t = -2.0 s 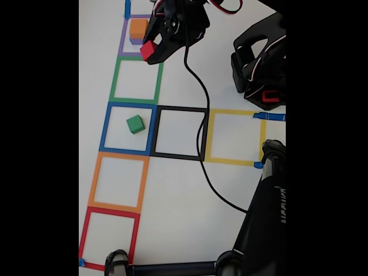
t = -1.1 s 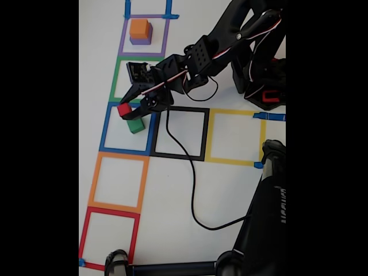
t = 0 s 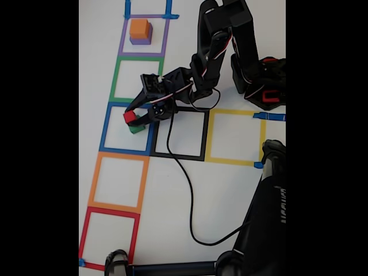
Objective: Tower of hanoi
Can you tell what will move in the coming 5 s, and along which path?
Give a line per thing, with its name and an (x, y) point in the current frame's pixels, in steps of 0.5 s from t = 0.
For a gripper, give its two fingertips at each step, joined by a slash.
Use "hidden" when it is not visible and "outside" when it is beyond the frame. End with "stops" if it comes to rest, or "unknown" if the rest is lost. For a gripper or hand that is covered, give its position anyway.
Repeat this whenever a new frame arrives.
black robot gripper: (126, 111)/(129, 125) (128, 113)/(132, 126) (128, 113)/(132, 126) (126, 112)/(132, 132) (111, 108)/(117, 130) (109, 90)/(112, 100) (128, 40)/(129, 48) outside (164, 0)/(162, 11) (151, 0)/(141, 37) (150, 0)/(138, 38)

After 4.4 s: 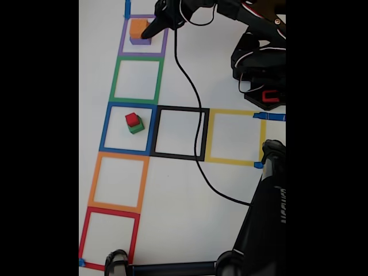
black robot gripper: (151, 0)/(142, 37) (150, 0)/(139, 38) (150, 0)/(136, 38) (149, 0)/(133, 39) (148, 1)/(131, 40) (145, 10)/(130, 48) (143, 13)/(129, 47) (142, 16)/(129, 47) (141, 17)/(128, 43) (139, 19)/(129, 40) (138, 21)/(130, 39)

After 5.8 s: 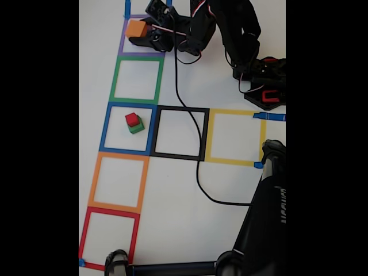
orange cube: (136, 29) (132, 26) (120, 17) (130, 13) (139, 28) (136, 55) (136, 69) (136, 74) (136, 77) stops
black robot gripper: (136, 22)/(129, 40) (132, 18)/(124, 39) (121, 12)/(116, 30) (132, 8)/(130, 27) (141, 22)/(138, 42) (137, 48)/(134, 68) (135, 61)/(133, 81) (135, 65)/(132, 84) (133, 65)/(131, 82) (131, 56)/(129, 70) (128, 48)/(126, 58)

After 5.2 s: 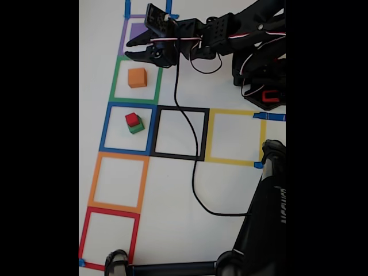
black robot gripper: (127, 45)/(125, 53) (144, 33)/(145, 41) (158, 27)/(160, 35) (157, 46)/(158, 54) (147, 63)/(150, 80) (134, 81)/(139, 107) (134, 88)/(141, 118) (132, 93)/(141, 123) (129, 99)/(138, 128) (126, 106)/(135, 133) (124, 111)/(132, 138)

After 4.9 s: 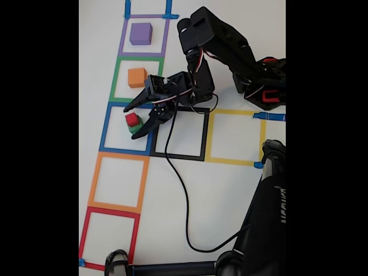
small red cube: (132, 120) (132, 120) (132, 120) (132, 119) (129, 118) (119, 114) (114, 75) (129, 17) (137, 1) (137, 11) (137, 18)
black robot gripper: (124, 111)/(132, 137) (124, 112)/(132, 138) (125, 112)/(131, 133) (126, 113)/(130, 129) (124, 112)/(126, 126) (114, 107)/(117, 122) (110, 68)/(112, 84) (126, 12)/(126, 28) (136, 0)/(135, 8) (137, 6)/(132, 17) (137, 12)/(131, 23)

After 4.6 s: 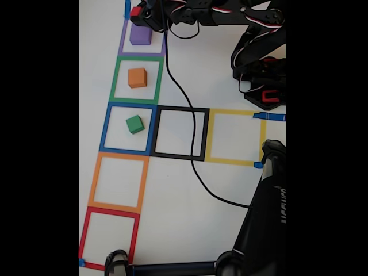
small red cube: (137, 13) (137, 19) (140, 24) (141, 26) (142, 27) (143, 28) (143, 28) (143, 28) (143, 28) hidden (143, 28)
black robot gripper: (137, 7)/(131, 20) (136, 13)/(131, 24) (139, 17)/(133, 29) (141, 19)/(135, 31) (138, 15)/(130, 29) (132, 6)/(122, 24) (135, 4)/(129, 19) (141, 2)/(139, 14) (144, 21)/(145, 31) (142, 60)/(145, 69) (135, 85)/(141, 110)

